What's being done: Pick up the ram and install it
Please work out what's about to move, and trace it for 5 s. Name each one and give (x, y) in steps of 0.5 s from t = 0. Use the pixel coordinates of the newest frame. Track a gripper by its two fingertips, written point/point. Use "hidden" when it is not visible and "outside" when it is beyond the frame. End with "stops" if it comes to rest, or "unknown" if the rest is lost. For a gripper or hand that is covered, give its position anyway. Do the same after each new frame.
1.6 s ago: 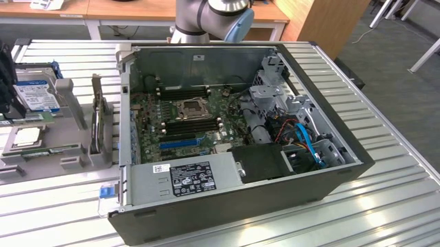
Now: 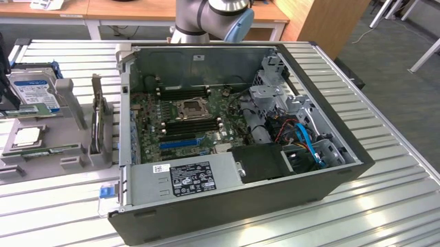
green RAM stick: (6, 113) (4, 110) (3, 107) (1, 105) (1, 103) (0, 101) (0, 99) stops
black robot gripper: (10, 110)/(12, 108) (8, 108)/(9, 105) (6, 105)/(7, 102) (4, 103)/(5, 100) (3, 101)/(4, 98) (1, 99)/(3, 96) (0, 97)/(1, 94) (4, 97)/(5, 94) (8, 96)/(9, 94) (11, 96)/(13, 93) (15, 96)/(16, 93)

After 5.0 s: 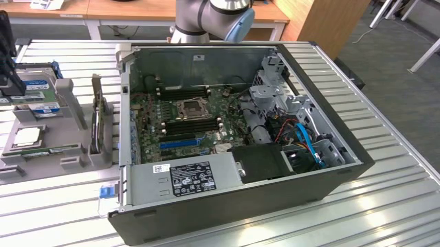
green RAM stick: (3, 98) (7, 98) (12, 98) (17, 97) (22, 97) (27, 97) (33, 96) (40, 96) (47, 95) (52, 95) (59, 95)
black robot gripper: (15, 96)/(16, 93) (22, 96)/(23, 93) (28, 95)/(29, 92) (34, 95)/(35, 92) (39, 95)/(40, 92) (44, 95)/(45, 92) (51, 94)/(52, 92) (58, 94)/(59, 91) (64, 93)/(65, 91) (70, 93)/(71, 90) (76, 92)/(77, 90)

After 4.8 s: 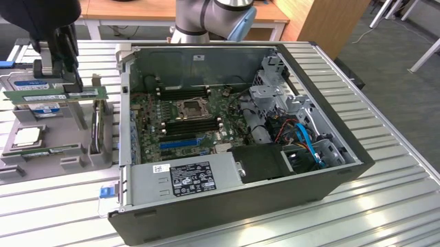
green RAM stick: (56, 95) (63, 94) (70, 94) (78, 94) (85, 93) (92, 93) (99, 92) (107, 92) (114, 91) (121, 91) (128, 90)
black robot gripper: (74, 93)/(74, 90) (81, 92)/(81, 90) (88, 92)/(89, 89) (95, 92)/(96, 89) (102, 91)/(103, 88) (109, 91)/(109, 88) (116, 90)/(117, 87) (123, 90)/(124, 87) (131, 89)/(131, 87) (138, 89)/(139, 86) (145, 88)/(146, 86)

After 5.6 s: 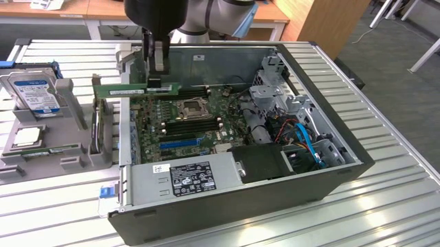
green RAM stick: (137, 90) (143, 90) (148, 89) (154, 89) (160, 89) (165, 88) (170, 88) (175, 88) (180, 88) stops
black robot gripper: (154, 88)/(155, 85) (160, 88)/(161, 85) (166, 87)/(166, 84) (172, 86)/(172, 84) (177, 86)/(178, 84) (182, 86)/(183, 83) (187, 86)/(188, 83) (192, 86)/(193, 83) (197, 86)/(198, 83) stops

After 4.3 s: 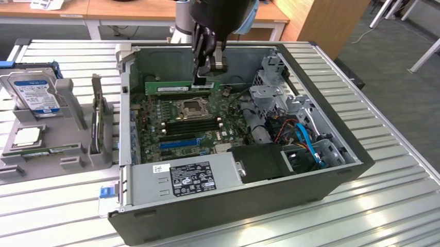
green RAM stick: (182, 87) (182, 87) (183, 87) (184, 87) (185, 88) (186, 88) (189, 88) stops
black robot gripper: (199, 85)/(200, 82) (199, 85)/(200, 82) (199, 85)/(200, 82) (201, 85)/(201, 83) (202, 86)/(203, 83) (202, 86)/(203, 83) (205, 85)/(205, 83) (206, 85)/(207, 82) stops

